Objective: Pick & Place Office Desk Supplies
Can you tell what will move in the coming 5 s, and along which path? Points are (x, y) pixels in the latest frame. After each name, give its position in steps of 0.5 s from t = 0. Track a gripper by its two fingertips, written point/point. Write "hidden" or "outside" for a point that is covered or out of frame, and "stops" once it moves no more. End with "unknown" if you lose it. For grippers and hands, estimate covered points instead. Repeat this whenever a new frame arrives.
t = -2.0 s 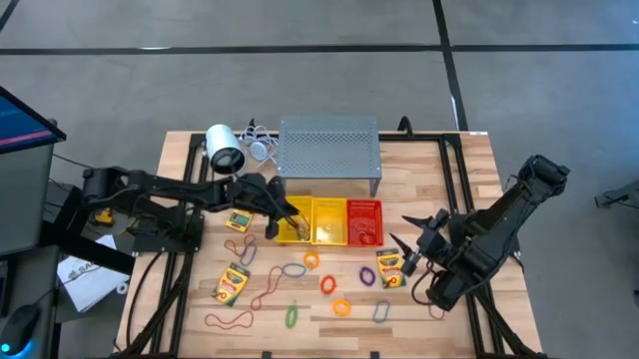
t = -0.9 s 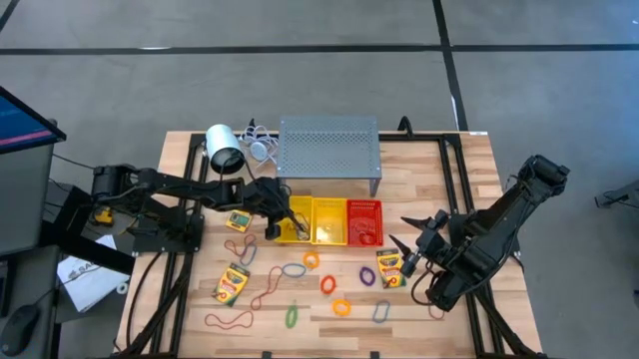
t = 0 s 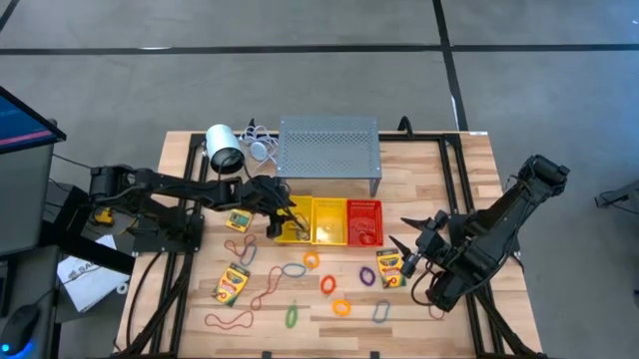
robot's left gripper: (295, 206)/(296, 217) (295, 209)/(293, 222) (292, 237)/(287, 250) (286, 259)/(280, 272) stops
robot's right gripper: (390, 236)/(401, 219) (393, 258)/(401, 238) (386, 279)/(390, 257) (356, 307)/(355, 286) (359, 299)/(361, 281) (364, 292)/(367, 275) (363, 290)/(368, 274) (364, 291)/(369, 274) (366, 287)/(369, 276) (367, 283)/(367, 283) (363, 287)/(363, 286)

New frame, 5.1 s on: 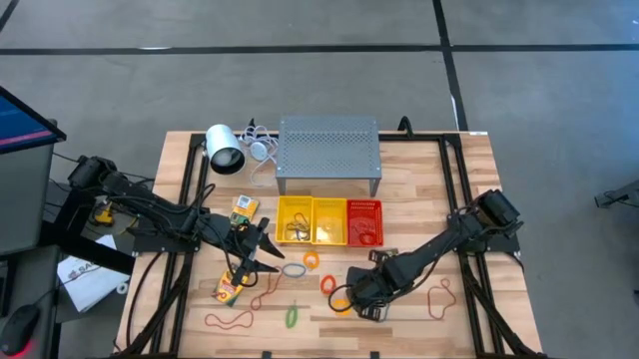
purple hair tie: hidden hidden (381, 257) (386, 255) (389, 246) (383, 226) (371, 218) (362, 223) (358, 227) stops
robot's left gripper: (284, 259)/(279, 271) (284, 259)/(279, 271) (280, 255)/(275, 268) (277, 253)/(271, 266) (277, 246)/(271, 259) (266, 235)/(261, 247) stops
robot's right gripper: (364, 286)/(364, 285) (362, 275)/(362, 275) (376, 267)/(376, 267) (390, 261)/(390, 261) (390, 250)/(390, 250) (383, 226)/(383, 226) (367, 219)/(367, 219) (359, 225)/(359, 225) (357, 230)/(357, 230) stops

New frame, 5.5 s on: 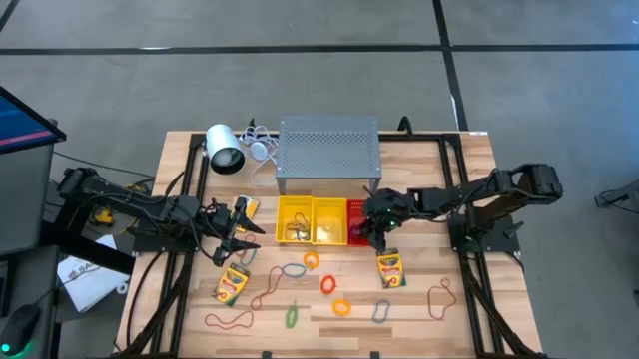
robot's left gripper: (266, 234)/(261, 247) (266, 234)/(261, 246) (266, 234)/(261, 246) (266, 223)/(263, 235) (272, 216)/(271, 228) (288, 221)/(287, 233) (290, 222)/(289, 233) (290, 224)/(289, 235) stops
robot's right gripper: (357, 236)/(358, 228) (348, 238)/(347, 228) (379, 261)/(375, 251) (408, 288)/(406, 277) (432, 304)/(430, 291) (446, 297)/(441, 285) (440, 296)/(435, 285) (440, 297)/(436, 285) (433, 293)/(430, 284) stops

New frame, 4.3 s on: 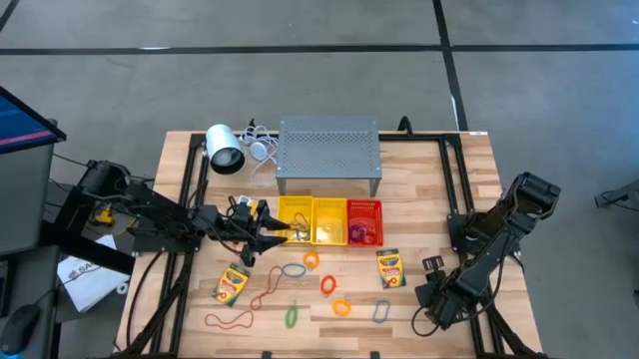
robot's left gripper: (290, 228)/(288, 239) (290, 227)/(288, 239) (290, 229)/(287, 240) (290, 231)/(287, 242) (290, 231)/(287, 242) (290, 231)/(287, 242) (290, 231)/(287, 242) (290, 231)/(287, 242) (289, 234)/(286, 246) (297, 239)/(295, 250) (307, 244)/(305, 257)
robot's right gripper: (434, 296)/(431, 287) (431, 294)/(428, 285) (433, 295)/(430, 287) (433, 294)/(430, 288) (432, 291)/(432, 291) (433, 290)/(433, 290) (432, 288)/(432, 288) (427, 283)/(427, 283) (422, 273)/(422, 273) (394, 265)/(394, 265) (364, 240)/(364, 240)

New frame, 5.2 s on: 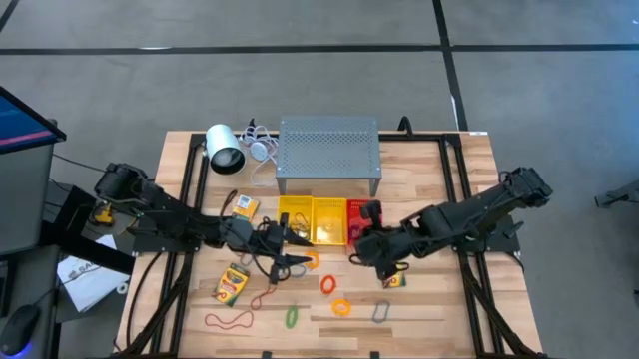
thin red rubber band: hidden (346, 251) (339, 248) (334, 242) (329, 241) (325, 239) (324, 240) (324, 242) (325, 244) (307, 236) (277, 219)
robot's left gripper: (314, 246)/(313, 259) (327, 238)/(327, 252) (329, 238)/(328, 251) (329, 234)/(329, 248) (330, 232)/(330, 245) (331, 235)/(330, 249) (330, 239)/(330, 244) (330, 241)/(330, 241) (330, 244)/(330, 244) (310, 233)/(310, 233) (278, 219)/(278, 219)
robot's right gripper: (355, 237)/(355, 237) (345, 235)/(345, 235) (338, 234)/(338, 234) (330, 231)/(330, 231) (327, 228)/(327, 228) (324, 226)/(324, 226) (324, 228)/(324, 228) (323, 228)/(323, 228) (324, 236)/(321, 217) (360, 237)/(358, 211) (408, 247)/(402, 219)

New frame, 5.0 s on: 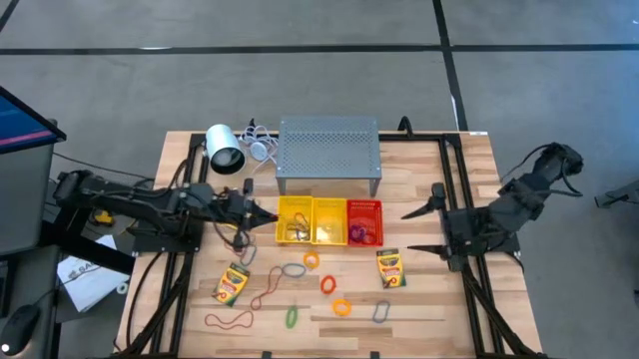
thin red rubber band: (277, 219) (286, 217) (295, 212) (296, 215) (297, 217) (299, 219) (301, 221) (303, 223) hidden hidden hidden
robot's left gripper: (278, 219)/(278, 219) (281, 217)/(281, 217) (294, 208)/(294, 208) (292, 207)/(292, 208) (295, 213)/(295, 213) (303, 220)/(303, 221) (298, 221)/(298, 221) (298, 219)/(299, 220) (299, 224)/(299, 224) (301, 225)/(301, 227) (302, 219)/(303, 228)
robot's right gripper: (408, 247)/(402, 219) (420, 253)/(413, 228) stops

